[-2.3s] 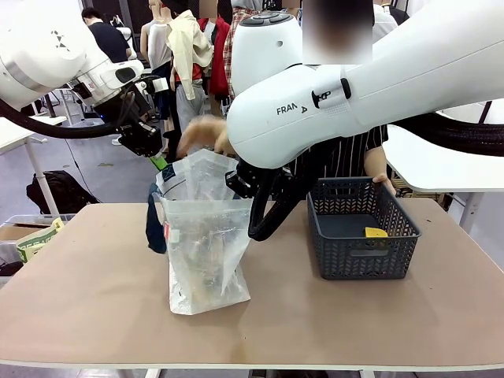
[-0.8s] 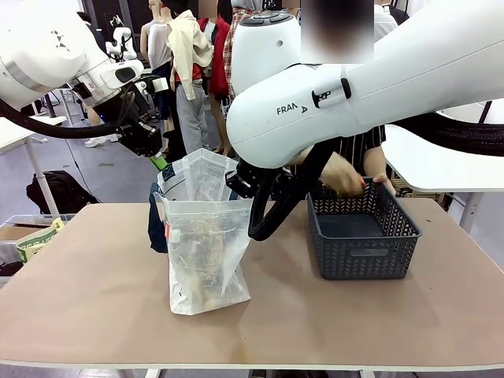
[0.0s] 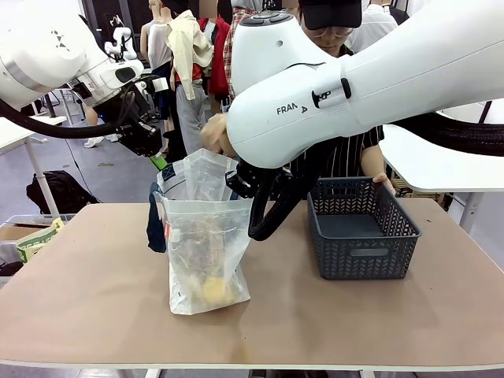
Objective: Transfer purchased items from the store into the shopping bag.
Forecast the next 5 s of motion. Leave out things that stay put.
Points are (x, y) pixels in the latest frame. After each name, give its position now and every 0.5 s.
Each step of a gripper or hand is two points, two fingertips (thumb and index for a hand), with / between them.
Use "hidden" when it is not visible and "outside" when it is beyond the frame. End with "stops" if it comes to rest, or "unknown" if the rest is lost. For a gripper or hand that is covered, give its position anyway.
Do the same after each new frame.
dark gray plastic basket: (362, 228) (383, 200) (403, 171) (423, 148) (440, 145) (458, 143) (466, 142) (469, 143) stops
yellow toy food piece: (214, 289) (218, 290) (223, 291) (226, 291) (228, 289) (229, 287) (229, 287) (227, 288) stops
hand on the left: (218, 152)/(207, 150) (274, 144)/(277, 146) (331, 137)/(347, 141) (376, 131)/(403, 137) outside outside outside outside outside outside outside
hand on the right: (373, 180)/(395, 195) outside outside outside outside (454, 138)/(475, 144) stops
robot's left gripper: (164, 168)/(164, 168) (164, 168)/(164, 168) (164, 168)/(164, 168) (168, 169)/(168, 169) (185, 166)/(185, 166) (190, 161)/(190, 161) (195, 165)/(195, 165) stops
robot's right gripper: (258, 208)/(258, 209) (258, 208)/(258, 208) (258, 208)/(258, 208) (257, 207)/(256, 207) (234, 195)/(233, 195) (220, 193)/(219, 194) (205, 192)/(205, 192) (198, 196)/(197, 196) (194, 195)/(192, 195) (201, 184)/(178, 190) (220, 193)/(179, 195)

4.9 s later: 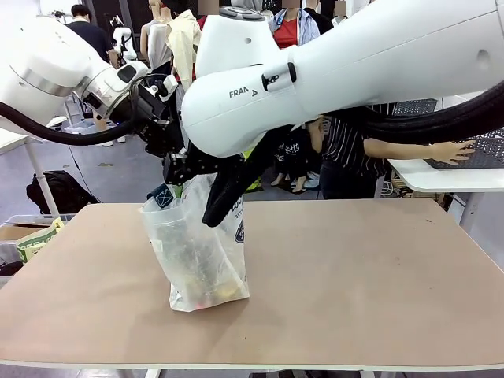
dark gray plastic basket: (471, 143) (471, 143) (471, 143) (471, 143) (471, 143) (470, 143) (470, 143) (467, 142) (464, 141) (461, 141) (457, 140)
hand on the left: outside outside outside outside outside outside (425, 124)/(440, 120) (429, 124)/(444, 121) (426, 125)/(440, 121) (421, 125)/(434, 122) (417, 126)/(428, 122)
hand on the right: (455, 137)/(475, 142) (455, 138)/(475, 144) (455, 139)/(476, 144) (455, 139)/(476, 144) (455, 139)/(476, 144) (454, 141)/(474, 147) (453, 144)/(473, 151) (452, 146)/(471, 152) (449, 148)/(466, 154) (445, 150)/(460, 156) (442, 152)/(453, 158)
robot's left gripper: (193, 166)/(193, 166) (198, 167)/(198, 167) (199, 167)/(199, 167) (200, 168)/(200, 168) (201, 169)/(201, 169) (201, 169)/(201, 169) (207, 165)/(204, 168) (211, 164)/(202, 170) (213, 174)/(202, 176) (219, 178)/(207, 177) (215, 182)/(208, 181)
robot's right gripper: (217, 192)/(178, 195) (215, 191)/(173, 186) (213, 198)/(172, 191) (208, 192)/(167, 183) (206, 196)/(166, 186) (198, 196)/(178, 193) (189, 197)/(189, 197) stops

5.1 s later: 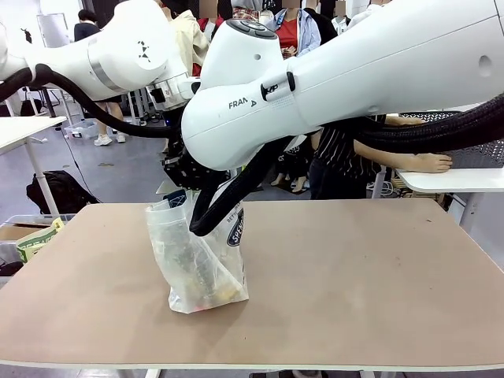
translucent white shopping bag: (199, 243) (199, 243) (198, 241) (194, 235) (181, 217) (167, 198) (109, 190) (73, 206) (68, 219) stops
yellow toy food piece: (225, 291) (225, 291) (225, 291) (223, 288) (212, 270) (201, 253) (147, 245) (110, 259) (101, 277) stops
small red item: (200, 306) (200, 306) (200, 306) (198, 303) (188, 284) (178, 266) (123, 258) (81, 273) hidden hidden hidden
robot's left gripper: (213, 182)/(208, 181) (210, 182)/(210, 182) (211, 182)/(210, 182) (209, 181)/(209, 181) (204, 176)/(203, 176) (178, 150)/(177, 150) (115, 135)/(115, 135) (79, 154)/(79, 154) (77, 166)/(74, 165) (84, 128)/(66, 126) (117, 93)/(92, 93)
robot's right gripper: (188, 198)/(187, 198) (188, 198)/(187, 198) (198, 196)/(177, 193) (225, 185)/(181, 180) (288, 191)/(243, 185) (348, 188)/(301, 180) stops

